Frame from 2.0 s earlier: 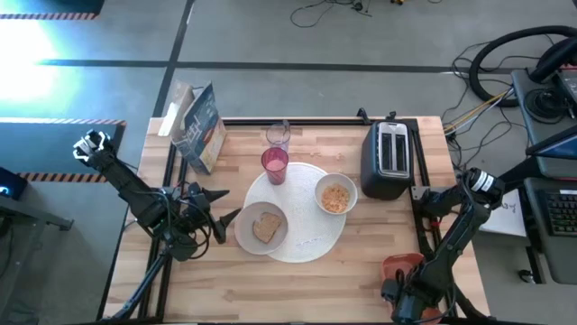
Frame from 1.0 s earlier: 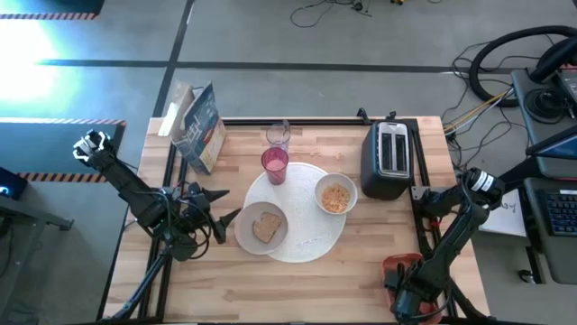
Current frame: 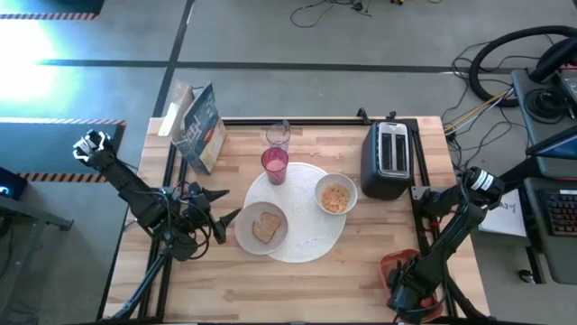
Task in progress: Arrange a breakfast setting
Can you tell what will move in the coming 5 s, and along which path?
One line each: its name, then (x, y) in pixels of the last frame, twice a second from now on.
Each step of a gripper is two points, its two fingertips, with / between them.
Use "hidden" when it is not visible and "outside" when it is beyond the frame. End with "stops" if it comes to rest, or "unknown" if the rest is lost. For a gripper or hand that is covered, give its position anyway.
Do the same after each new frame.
dark red fruit: hidden hidden hidden hidden hidden hidden (392, 279) (358, 249) (331, 236) (316, 235) (315, 233)
robot's left gripper: (230, 192)/(241, 208) (230, 192)/(241, 208) (230, 192)/(241, 208) (230, 191)/(241, 208) (230, 191)/(241, 208) (231, 192)/(241, 209) (231, 192)/(241, 209) (232, 197)/(241, 215) (219, 214)/(226, 231) (218, 221)/(226, 236) (227, 228)/(233, 244)
robot's right gripper: (423, 313)/(429, 294) (420, 314)/(427, 295) (415, 309)/(425, 292) (418, 306)/(424, 295) (420, 313)/(424, 301) (422, 310)/(427, 299) (405, 295)/(410, 285) (358, 249)/(364, 240) (321, 240)/(328, 231) (314, 239)/(320, 228) (313, 238)/(320, 227)

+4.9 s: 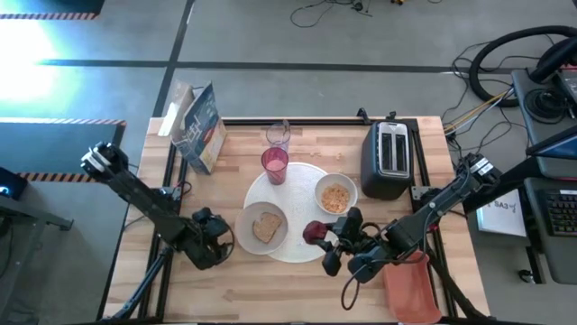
wide grey bowl: (261, 227) (263, 227) (276, 222) (280, 221) stops
slice of bread: (266, 227) (269, 227) (280, 222) (285, 221) stops
robot's left gripper: (225, 226)/(231, 242) (232, 222)/(239, 238) (241, 213)/(249, 229) (245, 209)/(253, 224) (248, 209)/(256, 226) (252, 209)/(260, 226) (252, 207)/(260, 224) (252, 206)/(260, 223) (251, 203)/(260, 221) (249, 191)/(258, 208) (248, 186)/(257, 203)
robot's right gripper: (313, 238)/(320, 227) (313, 238)/(320, 226) (313, 238)/(320, 226) (314, 238)/(321, 226) (322, 235)/(330, 226) (321, 238)/(328, 229) (313, 238)/(321, 230) (313, 236)/(322, 228) (309, 244)/(321, 231) (314, 230)/(328, 215) (318, 210)/(332, 195)

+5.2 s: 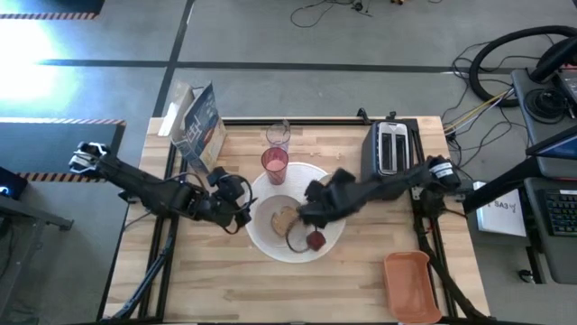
robot's left gripper: (247, 181)/(257, 197) (242, 165)/(253, 181) (238, 156)/(251, 170) (251, 167)/(261, 183) (251, 168)/(262, 182) (255, 175)/(265, 190) (254, 176)/(263, 190) (256, 176)/(264, 192) (254, 177)/(263, 192) (254, 176)/(262, 193) (258, 184)/(264, 201)
robot's right gripper: (320, 201)/(331, 185) (303, 162)/(316, 147) (282, 139)/(294, 127) (281, 130)/(293, 120) (281, 133)/(293, 122) (281, 133)/(290, 122) (281, 132)/(290, 123) (283, 129)/(289, 124) (287, 124)/(289, 123) (287, 122)/(288, 122) (291, 111)/(291, 111)

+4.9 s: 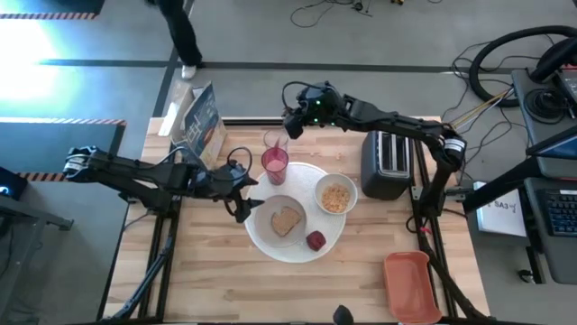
orange-handled spoon: (280, 134) (287, 125) (293, 142) (290, 158) (287, 167) (286, 168) (286, 168) (285, 167) (285, 163) (284, 160) (287, 168)
robot's left gripper: (258, 184)/(263, 201) (262, 182)/(268, 199) (266, 157)/(276, 175) (279, 162)/(287, 176) (286, 164)/(293, 177) (288, 169)/(290, 173) (290, 174)/(290, 174) (289, 176)/(289, 176) (288, 172)/(288, 172) stops
robot's right gripper: (289, 112)/(289, 112) (297, 103)/(297, 103) (300, 120)/(300, 120) (292, 145)/(292, 145) (289, 152)/(289, 152) (289, 153)/(289, 153) (289, 153)/(289, 153) (291, 154)/(291, 146) (300, 142)/(304, 129) (299, 136)/(304, 123) (306, 119)/(313, 105)

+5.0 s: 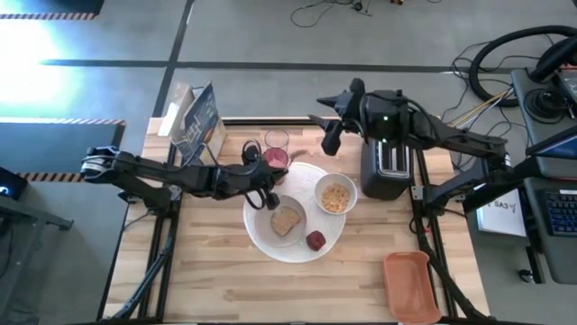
orange-handled spoon: (287, 168) (286, 153) (286, 141) (289, 141) (291, 142) (292, 142) (294, 142) (297, 139) (316, 132) (327, 160) (339, 193)
robot's left gripper: (287, 170)/(287, 170) (286, 155)/(286, 155) (288, 140)/(288, 140) (292, 140)/(292, 140) (296, 144)/(296, 144) (297, 143)/(297, 143) (298, 145)/(298, 145) (296, 142)/(301, 151) (290, 145)/(296, 156) (287, 150)/(293, 160) (279, 146)/(285, 157)
robot's right gripper: (306, 119)/(313, 105) (315, 127)/(322, 115) (297, 137)/(303, 126) (288, 142)/(292, 130) (287, 142)/(291, 131) (288, 138)/(289, 137) (289, 138)/(289, 138) (291, 137)/(291, 137) (308, 131)/(308, 131) (324, 167)/(324, 167) (334, 195)/(334, 195)

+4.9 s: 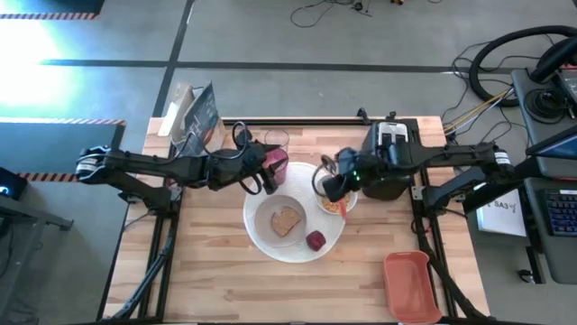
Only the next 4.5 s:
orange-handled spoon: (335, 187) (353, 218) (361, 235) (358, 239) (355, 243) (351, 240) (346, 236) stops
robot's left gripper: (281, 147)/(287, 157) (276, 148)/(282, 158) (275, 148)/(281, 159) (275, 148)/(280, 159) (275, 148)/(281, 159) (275, 148)/(281, 159) (275, 148)/(280, 159) (273, 150)/(279, 161) stops
robot's right gripper: (331, 187)/(331, 187) (350, 217)/(350, 217) (358, 236)/(358, 236) (356, 241)/(356, 241) (352, 242)/(352, 242) (350, 235)/(350, 235) (346, 230)/(350, 230) (338, 236)/(344, 235) (335, 213)/(339, 207) (329, 216)/(332, 206)

